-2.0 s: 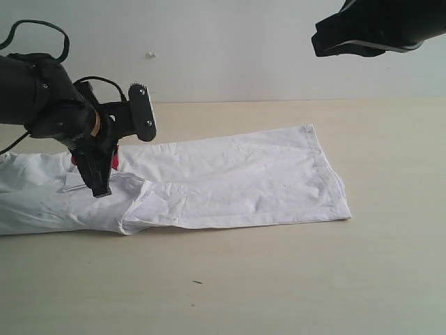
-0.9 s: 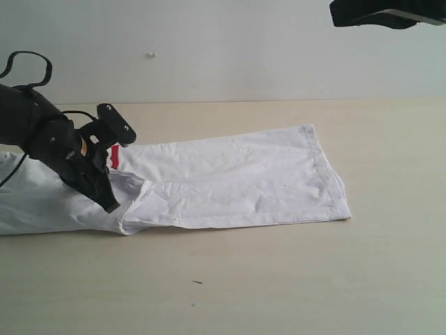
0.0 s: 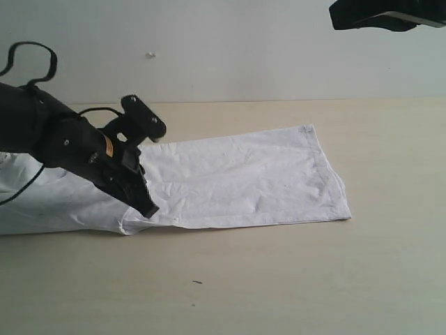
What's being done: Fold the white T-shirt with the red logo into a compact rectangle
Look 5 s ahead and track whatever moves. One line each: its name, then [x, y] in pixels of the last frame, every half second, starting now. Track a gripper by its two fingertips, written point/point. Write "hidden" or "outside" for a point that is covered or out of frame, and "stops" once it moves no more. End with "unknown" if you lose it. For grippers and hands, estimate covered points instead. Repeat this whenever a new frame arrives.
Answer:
white T-shirt with red logo: [180, 186] [180, 186] [180, 186] [180, 186] [180, 186] [180, 186] [179, 186] [178, 184] [171, 172] [199, 158] [247, 172]
robot's left gripper: [139, 183]/[139, 184] [148, 208]/[148, 208] [48, 152]/[72, 159] outside outside outside outside/[5, 187] outside [17, 97]/[21, 95] [140, 40]/[144, 37] [287, 77]/[292, 75]
robot's right gripper: [329, 18]/[329, 18] [329, 19]/[329, 19] [328, 24]/[329, 24] [328, 25]/[329, 25] [328, 25]/[329, 25] [328, 25]/[329, 25] [328, 26]/[329, 26] [328, 26]/[329, 26] [327, 28]/[327, 28] [319, 40]/[331, 38] outside

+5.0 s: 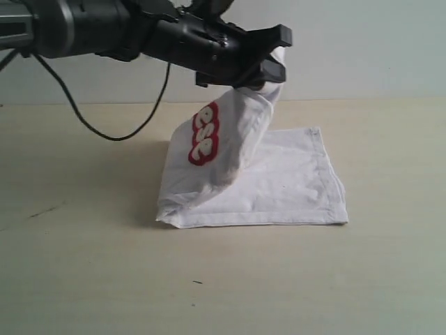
white T-shirt with red logo: [247, 172] [275, 181] [275, 181] [275, 181] [275, 181] [261, 184] [220, 195] stops
robot's left gripper: [287, 77]/[292, 75] [294, 114]/[335, 108] [227, 169]/[253, 189] [161, 210]/[173, 233] [200, 156]/[209, 168] [194, 201]/[194, 202] [169, 184]/[169, 184] [157, 69]/[157, 69] outside outside outside
robot's right gripper: outside outside outside outside outside outside outside [393, 102]/[438, 97] [362, 109]/[401, 109] [380, 70]/[423, 71] [383, 64]/[426, 65]

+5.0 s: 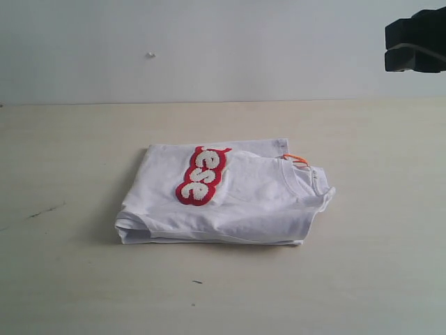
robot's right gripper: [383, 64]/[426, 65] [382, 64]/[425, 65] [382, 64]/[425, 65] [382, 64]/[425, 65] [382, 64]/[425, 65] [382, 63]/[425, 64] [382, 63]/[425, 64] [382, 63]/[425, 65] [382, 63]/[425, 65] [381, 12]/[424, 17] [375, 103]/[408, 107]

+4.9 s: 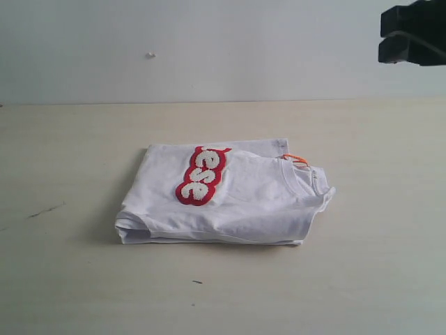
white T-shirt with red logo: [220, 195] [220, 195] [220, 195] [219, 194] [215, 192] [214, 195] [214, 195] [214, 195] [215, 193] [223, 182] [224, 193]
robot's right gripper: [376, 57]/[416, 61] [324, 198]/[360, 205] [294, 194]/[327, 209] [299, 181]/[301, 182] [237, 115]/[239, 117] [241, 158]/[254, 162] [232, 154]/[262, 161] [271, 154]/[275, 154] [275, 161]/[277, 161] [290, 91]/[292, 91] [281, 113]/[299, 112]

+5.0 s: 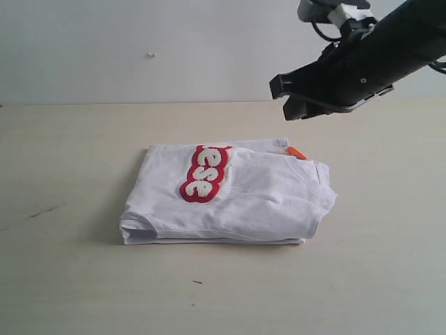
robot's right gripper: [281, 113]/[299, 112] [272, 185]/[272, 185] [282, 198]/[282, 197] [284, 156]/[284, 156] [429, 43]/[430, 43] outside outside outside outside outside outside

